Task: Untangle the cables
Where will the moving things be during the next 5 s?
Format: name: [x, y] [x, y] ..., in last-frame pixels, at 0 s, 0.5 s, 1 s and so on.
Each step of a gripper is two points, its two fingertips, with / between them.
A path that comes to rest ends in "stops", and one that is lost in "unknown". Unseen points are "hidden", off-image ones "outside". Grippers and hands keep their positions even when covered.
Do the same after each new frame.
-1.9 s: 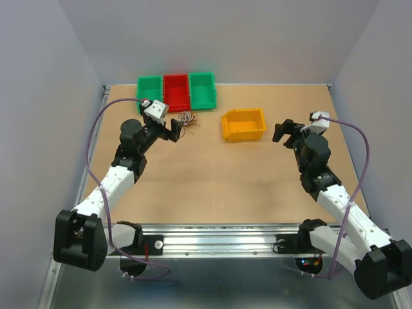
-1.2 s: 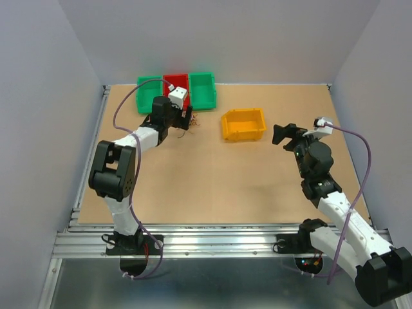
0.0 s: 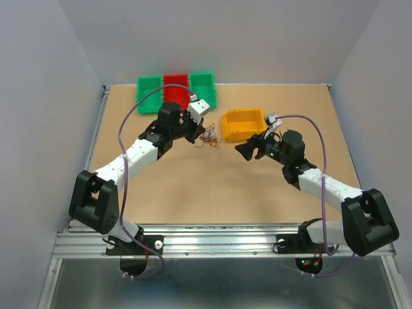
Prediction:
white cable: [209, 135] [205, 144] [214, 141] [232, 144] [234, 149] [230, 153] [227, 143] [216, 131] [212, 143] [214, 166] [210, 150]
dark brown cable: [209, 137] [205, 146] [213, 141] [230, 145] [233, 151] [229, 154] [227, 144] [217, 132] [210, 141] [212, 164] [208, 149]
red cable: [211, 138] [207, 147] [214, 142] [233, 145] [236, 151] [232, 155] [230, 145] [220, 131] [212, 145] [212, 169] [212, 154]
yellow cable: [211, 139] [206, 148] [215, 144] [234, 147] [237, 152] [233, 156] [233, 146] [230, 136] [212, 148] [210, 176] [208, 160]
yellow cable: [211, 139] [206, 148] [215, 144] [234, 147] [237, 152] [233, 156] [231, 146] [220, 132] [211, 144] [210, 168] [210, 152]
robot's left gripper: [204, 129]/[204, 129] [207, 136]/[207, 136] [184, 120]/[184, 120] [151, 106]/[160, 108] [203, 132]/[214, 152] [215, 144]/[222, 161] [219, 147]/[219, 147] [186, 121]/[186, 121] [200, 132]/[200, 132] [206, 145]/[206, 145] [204, 145]/[204, 145]
robot's right gripper: [235, 147]/[245, 140] [208, 146]/[216, 139] [218, 138]/[218, 138] [244, 132]/[244, 132] [232, 141]/[232, 141] [227, 143]/[227, 143] [229, 141]/[229, 141] [289, 138]/[289, 138] [244, 149]/[257, 142] [221, 163]/[228, 151] [210, 160]/[211, 157]

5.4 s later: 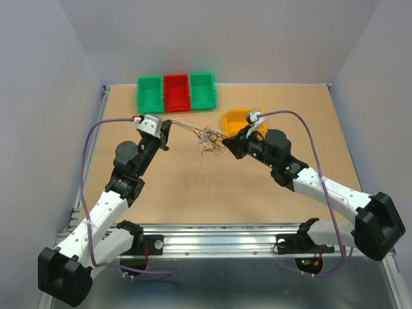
white cable: [207, 137] [242, 131] [242, 145] [227, 157] [225, 151] [219, 145] [215, 142] [211, 138] [209, 132] [176, 93] [172, 93]
dark brown cable: [206, 136] [226, 128] [227, 143] [222, 159] [219, 156] [209, 154] [202, 154] [198, 152] [197, 144] [182, 110] [182, 110]
red cable: [212, 142] [245, 134] [245, 146] [231, 158] [228, 156] [222, 149] [217, 146] [210, 142] [206, 138] [196, 116] [193, 123]
yellow cable: [207, 147] [231, 146] [239, 162] [238, 174] [232, 169] [216, 169] [206, 169] [205, 163] [197, 152] [160, 144] [153, 144]
yellow cable: [210, 140] [242, 134] [242, 146] [230, 158] [227, 154] [220, 147] [215, 144] [209, 139] [206, 133] [183, 102] [179, 101]
robot's left gripper: [170, 120]/[170, 120] [145, 114]/[145, 114] [171, 119]/[188, 132] [210, 144]/[218, 164] [220, 147]/[220, 147] [205, 138]/[205, 138] [208, 141]/[208, 141] [211, 146]/[211, 146] [207, 140]/[207, 140] [179, 85]/[179, 85] [119, 79]/[119, 79]
robot's right gripper: [224, 140]/[224, 140] [281, 133]/[281, 133] [252, 146]/[252, 146] [232, 151]/[232, 151] [232, 150]/[232, 150] [257, 134]/[273, 133] [225, 154]/[238, 146] [214, 145]/[225, 139] [216, 133]/[219, 132] [219, 128]/[223, 128] [244, 128]/[248, 128]

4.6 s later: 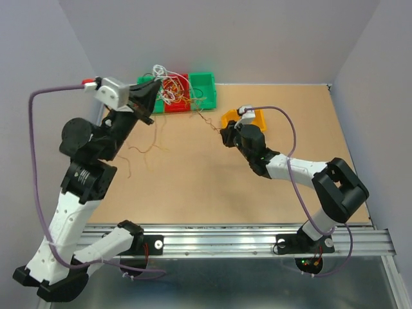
white cable: [168, 84] [173, 95] [194, 117] [192, 118] [179, 108] [169, 105] [171, 105] [156, 97] [135, 98] [108, 102] [134, 111]
dark brown cable: [178, 102] [183, 112] [194, 132] [195, 132] [184, 126] [178, 121] [181, 120] [169, 111] [152, 110] [156, 126] [175, 138]
red cable: [194, 111] [193, 126] [188, 150] [199, 150] [182, 144] [182, 146] [187, 145] [188, 144] [223, 121] [258, 142] [266, 149]
yellow cable: [152, 143] [154, 145] [178, 142] [160, 154] [148, 158] [140, 164] [147, 159] [143, 161] [128, 130] [120, 135] [133, 149]
yellow cable: [178, 95] [179, 103] [196, 126] [195, 126] [183, 119] [174, 116] [176, 116] [167, 109] [164, 111] [218, 146] [238, 162]
robot's left gripper: [160, 79]/[160, 79] [136, 83]/[136, 83] [192, 116]/[192, 116] [188, 116]/[188, 116] [177, 105]/[177, 105] [160, 100]/[160, 100] [166, 102]/[166, 102] [150, 93]/[150, 93] [117, 95]/[117, 95] [93, 100]/[93, 100] [124, 105]/[124, 105]
robot's right gripper: [222, 129]/[225, 129] [247, 129]/[252, 129] [224, 151]/[237, 140] [206, 168]/[213, 153] [187, 158]/[192, 151] [184, 157]/[193, 142] [182, 155]/[187, 146] [192, 151]/[192, 151] [279, 124]/[279, 124] [310, 139]/[310, 139] [298, 139]/[298, 139]

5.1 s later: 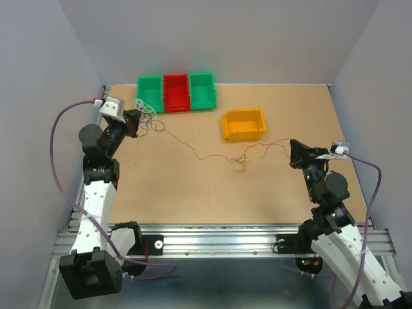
white cable: [145, 114] [167, 167] [167, 165] [167, 164] hidden hidden hidden [165, 160] stops
dark brown cable: [181, 140] [194, 165] [195, 162] [195, 158] [191, 156] [185, 153] [167, 150] [167, 150] [196, 157] stops
red cable: [265, 149] [262, 153] [260, 150] [258, 148] [267, 148] [278, 149] [305, 160] [308, 163] [271, 152] [260, 156] [258, 154]
yellow cable: [138, 153] [147, 194] [149, 194] [149, 195] [149, 195] [149, 195] [151, 195] [158, 196] [166, 196] stops
yellow cable: [240, 164] [248, 171] [248, 169] [248, 164] [245, 158] [237, 148] [180, 116] [174, 112] [253, 164] [247, 186] [245, 176]
robot's left gripper: [138, 110]/[140, 110] [176, 124]/[188, 141] [220, 148]/[225, 167] [232, 156]/[235, 171] [232, 156]/[235, 166] [224, 149]/[224, 149] [175, 115]/[175, 115] [179, 117]/[180, 117] [192, 123]/[202, 137] [222, 143]/[228, 164] [232, 153]/[235, 175]
robot's right gripper: [289, 139]/[289, 139] [278, 134]/[278, 134] [273, 127]/[273, 127] [275, 125]/[275, 125] [284, 127]/[284, 127] [304, 130]/[304, 130] [353, 146]/[353, 146] [325, 136]/[325, 136] [291, 133]/[291, 133] [279, 128]/[279, 128] [278, 127]/[278, 127]

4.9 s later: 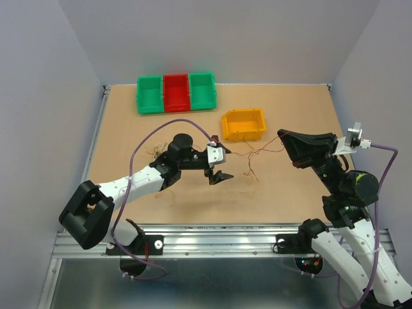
red cable: [260, 155] [253, 151] [267, 157] [290, 162] [283, 155] [276, 149] [266, 141] [253, 130] [244, 121] [242, 118] [243, 123]
yellow cable: [248, 177] [238, 173] [221, 154] [205, 128] [194, 118] [184, 109] [178, 102] [180, 101] stops
robot's left gripper: [231, 153]/[234, 176] [232, 157]/[235, 169] [231, 156]/[231, 156] [202, 129]/[202, 129] [187, 96]/[187, 96] [171, 85]/[172, 86] [159, 83]/[179, 88] [171, 104]/[191, 112] [170, 106]/[189, 114] stops
robot's right gripper: [279, 127]/[279, 127] [273, 124]/[273, 124] [280, 131]/[280, 131] [322, 150]/[322, 150] [295, 131]/[295, 131] [296, 131]/[296, 131] [274, 128]/[274, 128] [259, 111]/[259, 111] [255, 101]/[255, 101] [252, 98]/[252, 98] [249, 107]/[249, 107]

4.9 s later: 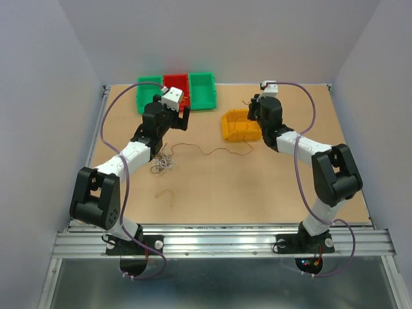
red cable: [243, 122] [244, 125] [244, 127] [242, 131] [241, 134] [240, 131] [240, 125] [242, 125] [244, 127] stops
robot's right gripper: [251, 104]/[251, 104] [244, 112]/[244, 112] [240, 123]/[240, 123] [242, 126]/[242, 126] [240, 119]/[240, 119] [231, 113]/[231, 113] [240, 111]/[240, 111] [249, 119]/[249, 119] [250, 125]/[252, 124] [249, 112]/[260, 110] [238, 119]/[249, 115]

